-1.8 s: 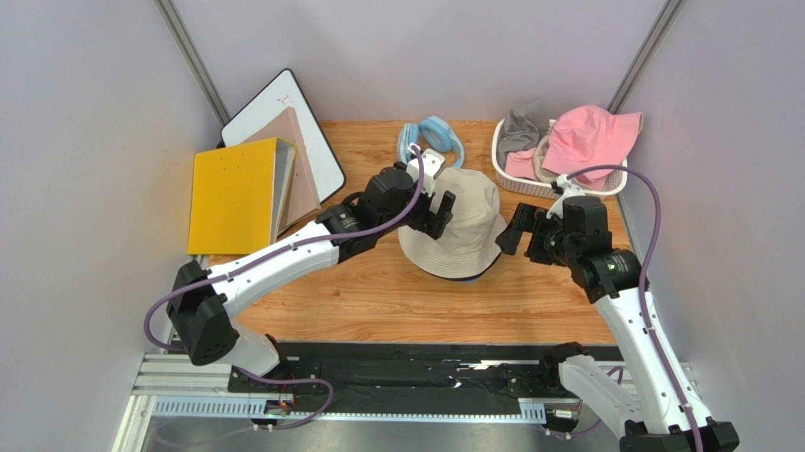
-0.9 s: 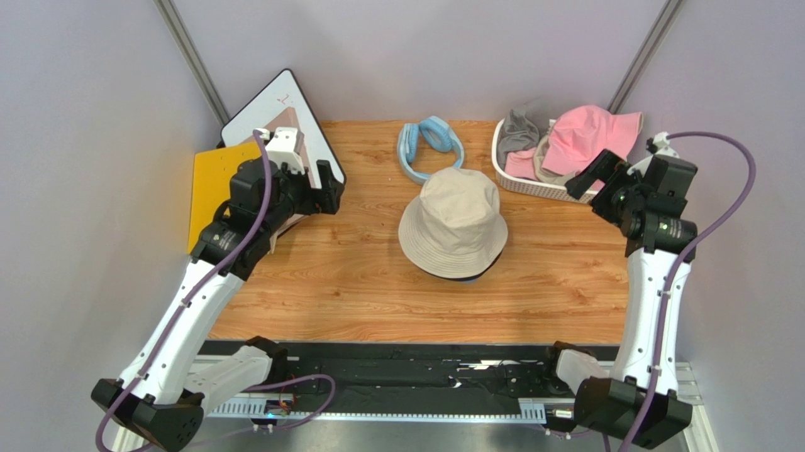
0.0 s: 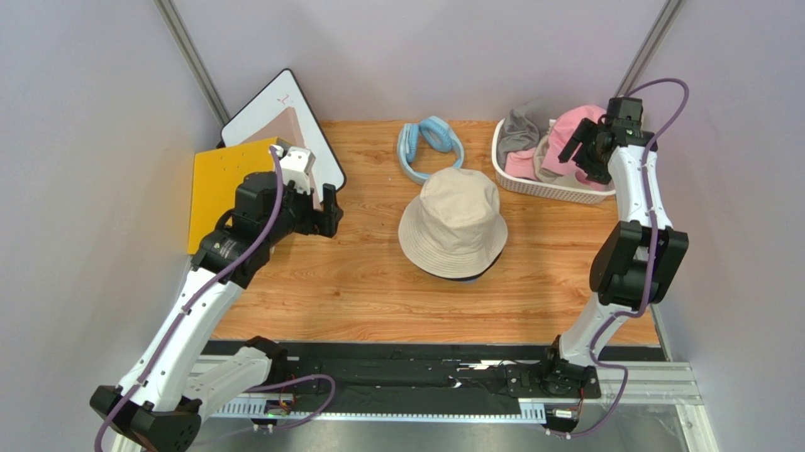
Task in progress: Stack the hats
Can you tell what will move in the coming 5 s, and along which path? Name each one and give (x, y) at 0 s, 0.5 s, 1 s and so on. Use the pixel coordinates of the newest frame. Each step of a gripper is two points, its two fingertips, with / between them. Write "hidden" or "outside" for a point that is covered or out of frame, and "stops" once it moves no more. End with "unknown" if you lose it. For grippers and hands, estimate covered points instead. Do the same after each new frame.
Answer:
robot's left gripper: (305, 203)/(342, 212) (307, 204)/(343, 212) (310, 205)/(345, 214) (315, 207)/(349, 217) (319, 207)/(352, 218) (320, 207)/(353, 219) (320, 207)/(353, 219) (316, 205)/(349, 215) (309, 198)/(343, 204) (305, 187)/(340, 186) (306, 199)/(341, 198)
robot's right gripper: (564, 161)/(588, 176) (550, 174)/(572, 187) (559, 167)/(576, 185) (555, 156)/(569, 174) (557, 175)/(567, 191) (566, 181)/(568, 185) (573, 195)/(573, 195) (561, 199)/(561, 199) (546, 148)/(560, 160) (570, 156)/(594, 174) (571, 176)/(594, 192)

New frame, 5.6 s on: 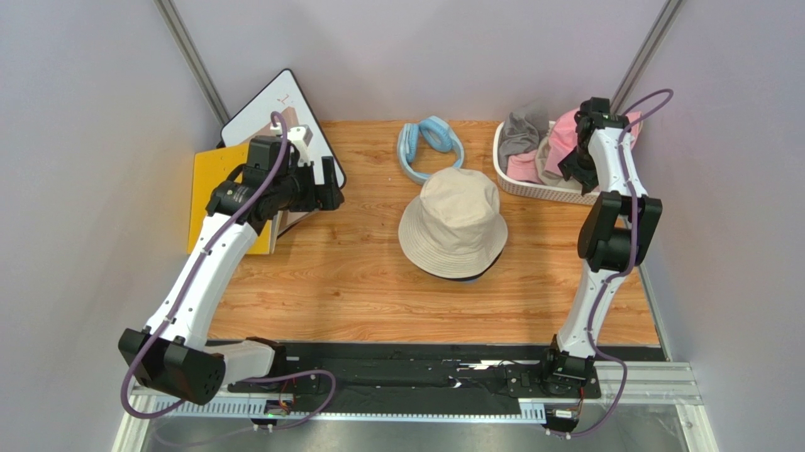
cream bucket hat with pink lining: (561, 161) (566, 161) (579, 159) (570, 132) (539, 86) (446, 112) (393, 155) (383, 202) (388, 243) (393, 300) (395, 331)
robot's left gripper: (307, 200)/(342, 198) (307, 199)/(342, 197) (301, 191)/(337, 190) (294, 177)/(331, 176) (292, 141)/(332, 143) (296, 127)/(335, 134) (338, 108)/(370, 127) (369, 122)/(393, 142) (373, 137)/(389, 164) (355, 213)/(369, 251) (374, 245)/(374, 285)
robot's right gripper: (570, 180)/(585, 193) (581, 182)/(581, 182) (604, 149)/(604, 149) (598, 100)/(598, 100) (553, 57)/(553, 57) (450, 79)/(450, 79) (411, 129)/(411, 129) (403, 171)/(403, 171) (410, 218)/(410, 218) (409, 286)/(409, 286) (441, 322)/(441, 322)

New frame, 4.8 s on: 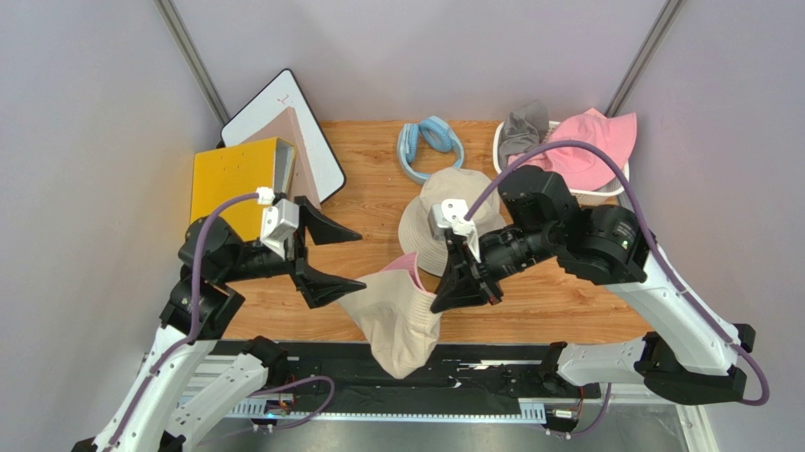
cream bucket hat with pink lining: (394, 315) (396, 350) (399, 369) (393, 368) (402, 368) (398, 367) (364, 289) (354, 265) (346, 269) (365, 237) (396, 170)
robot's left gripper: (363, 236)/(367, 280) (392, 268)/(384, 307) (395, 303)/(379, 334) (385, 321)/(383, 324) (385, 317)/(381, 326) (386, 318)/(386, 318) (356, 252)/(356, 252) (328, 237)/(328, 237) (321, 236)/(321, 236) (334, 205)/(334, 205) (367, 110)/(367, 110)
robot's right gripper: (432, 305)/(432, 305) (448, 332)/(448, 332) (454, 334)/(454, 334) (447, 329)/(447, 329) (461, 335)/(461, 335) (456, 333)/(456, 333) (455, 313)/(466, 269) (406, 263)/(434, 235) (387, 244)/(392, 240) (406, 217)/(406, 217) (458, 126)/(458, 126)

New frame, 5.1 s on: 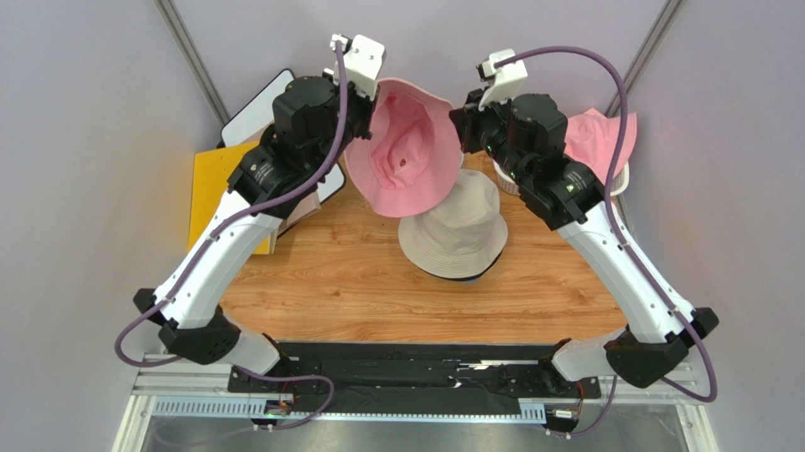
cream bucket hat with pink lining: (404, 147) (417, 125) (446, 116) (462, 113) (468, 142) (462, 156) (455, 172) (455, 186) (457, 197) stops
robot's left gripper: (370, 91)/(370, 91) (394, 56)/(394, 56) (417, 60)/(417, 60) (434, 63)/(434, 63) (435, 117)/(435, 117) (421, 150)/(421, 150) (391, 181)/(410, 195) (394, 207)/(416, 222) (415, 228)/(433, 235) (426, 227)/(436, 228) (430, 220)/(430, 220)
robot's right gripper: (455, 113)/(455, 113) (480, 75)/(480, 75) (498, 75)/(498, 75) (512, 70)/(512, 70) (517, 123)/(517, 123) (491, 171)/(491, 171) (478, 207)/(478, 207) (467, 234)/(467, 234) (465, 253)/(465, 253) (465, 254)/(465, 254) (458, 261)/(466, 257)

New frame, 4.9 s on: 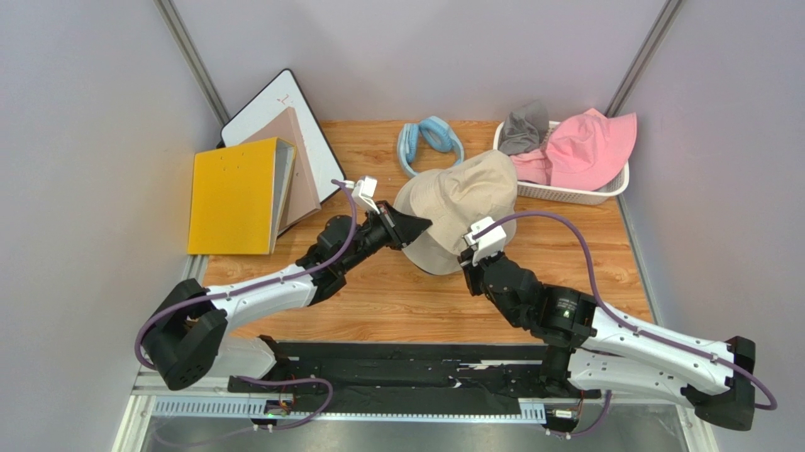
robot's left gripper: (430, 220)/(430, 220) (425, 220)/(425, 220) (414, 222)/(414, 222) (406, 221)/(406, 221) (406, 220)/(406, 220) (410, 216)/(410, 216) (416, 205)/(416, 205) (416, 210)/(416, 210) (413, 219)/(413, 219) (407, 219)/(407, 219) (403, 205)/(403, 205)
robot's right gripper: (460, 259)/(464, 257) (476, 233)/(518, 219) (494, 203)/(525, 203) (500, 230)/(523, 240) (493, 231)/(508, 238) (499, 227)/(499, 227) (506, 216)/(506, 216) (511, 241)/(511, 241) (513, 253)/(513, 253) (502, 251)/(502, 251) (518, 215)/(536, 220)

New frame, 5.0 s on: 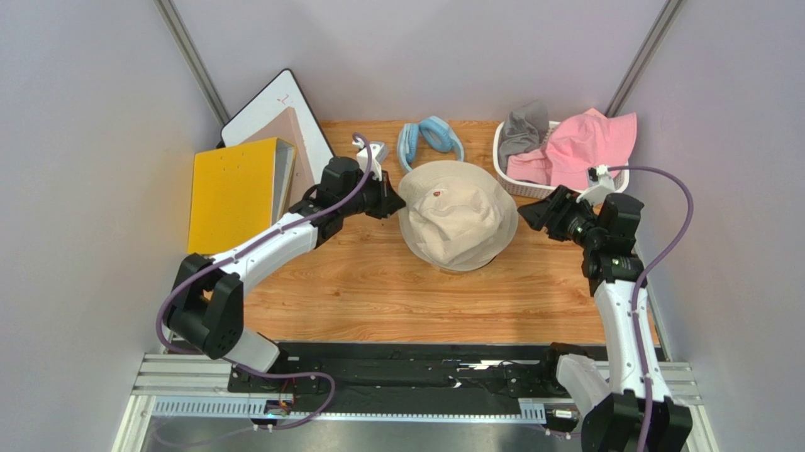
robot's left gripper: (404, 203)/(404, 203) (404, 199)/(404, 199) (405, 198)/(405, 198) (405, 191)/(405, 191) (408, 190)/(408, 190) (409, 192)/(409, 192) (411, 193)/(411, 193) (410, 199)/(410, 199) (405, 211)/(405, 211) (397, 220)/(397, 220) (396, 222)/(396, 222)
robot's right gripper: (518, 209)/(534, 214) (506, 194)/(516, 197) (492, 200)/(497, 201) (498, 193)/(498, 193) (500, 193)/(500, 193) (503, 194)/(503, 194) (498, 206)/(498, 206) (503, 217)/(503, 217) (503, 239)/(521, 245) (499, 247)/(515, 254) (484, 242)/(495, 249)

